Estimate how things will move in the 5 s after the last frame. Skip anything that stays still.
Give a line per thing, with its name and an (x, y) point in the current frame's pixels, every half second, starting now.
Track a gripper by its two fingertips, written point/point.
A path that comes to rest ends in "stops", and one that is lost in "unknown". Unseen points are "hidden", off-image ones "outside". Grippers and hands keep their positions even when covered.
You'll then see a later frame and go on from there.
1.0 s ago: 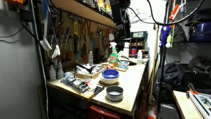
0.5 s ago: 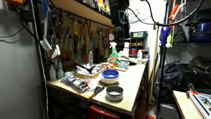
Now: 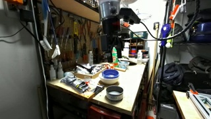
round metal tin: (115, 93) (115, 93) (115, 93) (115, 93) (115, 93) (115, 93) (119, 89) (125, 84) (125, 80) (125, 78) (124, 75)
gripper: (119, 57)/(111, 61) (122, 77)/(114, 85) (118, 78)/(109, 85) (123, 77)/(115, 82) (126, 79)/(118, 85) (126, 83)/(117, 88) (131, 83)/(122, 88) (137, 77)/(127, 82) (137, 74)/(126, 78) (134, 73)/(123, 76) (135, 72)/(125, 74)

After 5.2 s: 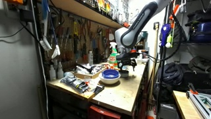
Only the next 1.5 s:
round metal tin: (124, 73) (120, 71) (118, 72) (118, 72)
gripper: (134, 71)/(123, 72) (127, 71)/(118, 72) (126, 71)/(116, 72) (132, 66)/(122, 67)

